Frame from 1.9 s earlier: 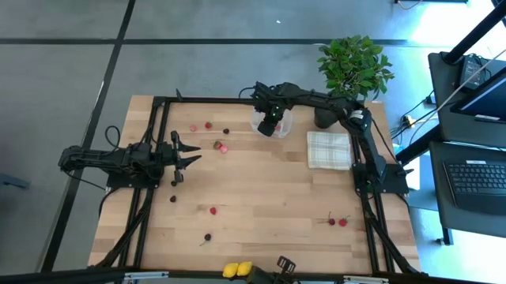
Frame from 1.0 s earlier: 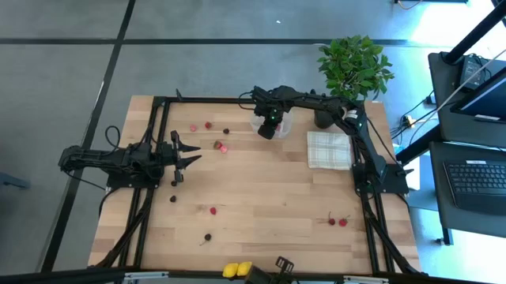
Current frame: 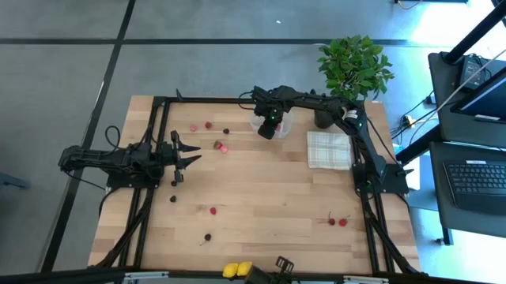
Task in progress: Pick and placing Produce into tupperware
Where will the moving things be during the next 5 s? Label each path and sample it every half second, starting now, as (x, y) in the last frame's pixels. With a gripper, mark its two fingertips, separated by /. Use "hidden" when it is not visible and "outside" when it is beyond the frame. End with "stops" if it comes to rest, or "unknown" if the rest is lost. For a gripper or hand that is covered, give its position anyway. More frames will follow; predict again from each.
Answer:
robot's right gripper: (270, 128)/(272, 125) (270, 128)/(272, 125) (270, 128)/(272, 125) (269, 130)/(273, 123) (269, 124)/(273, 116) (273, 129)/(278, 120) (300, 168)/(304, 157) (320, 206)/(323, 196) (329, 224)/(331, 213) (332, 227)/(334, 217) (330, 228)/(332, 218)

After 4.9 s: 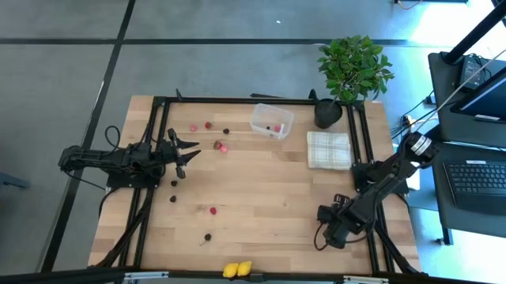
robot's right gripper: (330, 228)/(332, 218) (331, 227)/(333, 219) (332, 226)/(333, 221) (316, 230)/(317, 225) (256, 195)/(256, 189) (252, 106)/(255, 101) (258, 111)/(260, 107) (266, 122)/(268, 118) (267, 128)/(269, 124) stops

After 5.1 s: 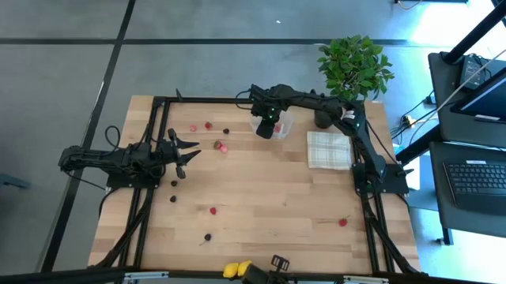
robot's right gripper: (267, 127)/(269, 124) (267, 127)/(268, 124) (267, 127)/(268, 124) (267, 127)/(268, 124) (266, 128)/(270, 122) (272, 127)/(275, 120) (275, 123)/(279, 115) (295, 163)/(298, 155) (331, 198)/(335, 192) (336, 216)/(340, 211) (336, 217)/(341, 212)

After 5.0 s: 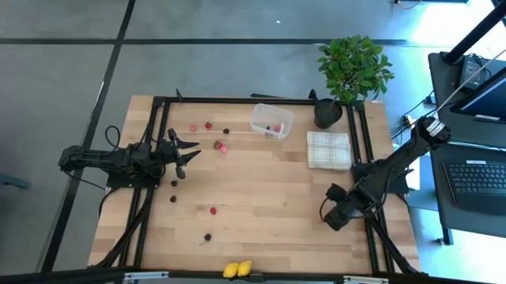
robot's right gripper: (336, 217)/(341, 212) (336, 221)/(345, 212) (337, 225)/(343, 214) (342, 225)/(339, 211) (348, 228)/(341, 215) (345, 228)/(339, 216) (346, 227)/(341, 216) (345, 227)/(341, 216) (345, 224)/(342, 218) (337, 226)/(337, 220) (282, 221)/(281, 216)

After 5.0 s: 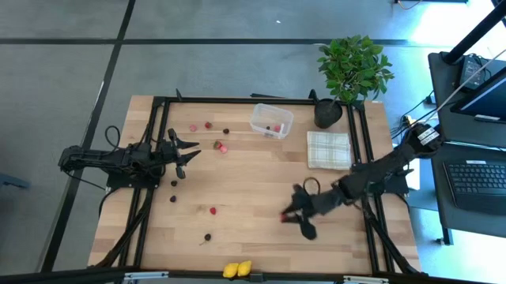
bright red cherry: (284, 218) (257, 156) (273, 103) (273, 106) hidden hidden hidden hidden hidden hidden hidden
robot's right gripper: (282, 221)/(281, 216) (255, 159)/(256, 153) (275, 102)/(278, 97) (272, 111)/(275, 107) (268, 119)/(271, 115) (270, 126)/(273, 122) stops

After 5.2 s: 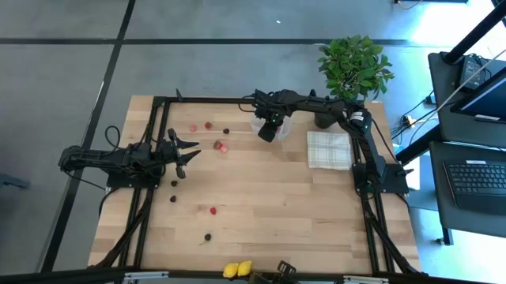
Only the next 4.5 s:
robot's right gripper: (270, 129)/(273, 125) (270, 129)/(273, 125) (270, 130)/(273, 124) (269, 128)/(274, 122) (267, 123)/(272, 115) (278, 152)/(280, 142) (295, 172)/(294, 162) (303, 162)/(303, 153) (308, 149)/(310, 140) (314, 145)/(316, 137)

